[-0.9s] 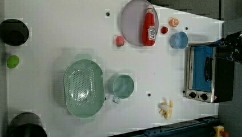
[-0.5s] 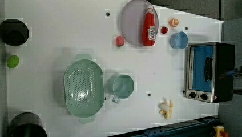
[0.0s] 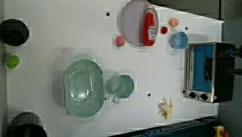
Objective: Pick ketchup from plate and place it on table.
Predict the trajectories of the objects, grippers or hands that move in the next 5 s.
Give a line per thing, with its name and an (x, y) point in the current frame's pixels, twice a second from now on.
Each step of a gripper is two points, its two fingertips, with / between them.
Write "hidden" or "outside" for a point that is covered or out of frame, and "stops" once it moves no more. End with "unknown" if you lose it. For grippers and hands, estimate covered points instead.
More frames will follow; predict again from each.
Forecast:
red ketchup bottle: (149, 28) (149, 28) (149, 28) (149, 28) (150, 27) (150, 25) (151, 24) (154, 24) (189, 22) (212, 32) (201, 56)
black robot gripper: (225, 53)/(226, 70) (175, 52)/(186, 63) (158, 46)/(170, 52) (153, 34)/(165, 38) (149, 32)/(160, 35) (146, 30)/(154, 33) (142, 29)/(149, 30) (145, 29)/(153, 30) (178, 27)/(185, 29) (200, 37)/(206, 39) (189, 60)/(197, 61)

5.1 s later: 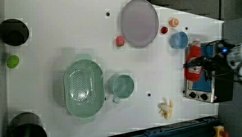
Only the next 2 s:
red ketchup bottle: (194, 62) (176, 68) (166, 70) (159, 71) (159, 71)
black robot gripper: (183, 66)/(191, 67) (167, 71)/(175, 72) (160, 71)/(168, 74) (167, 65)/(178, 71) (181, 56)/(192, 64)

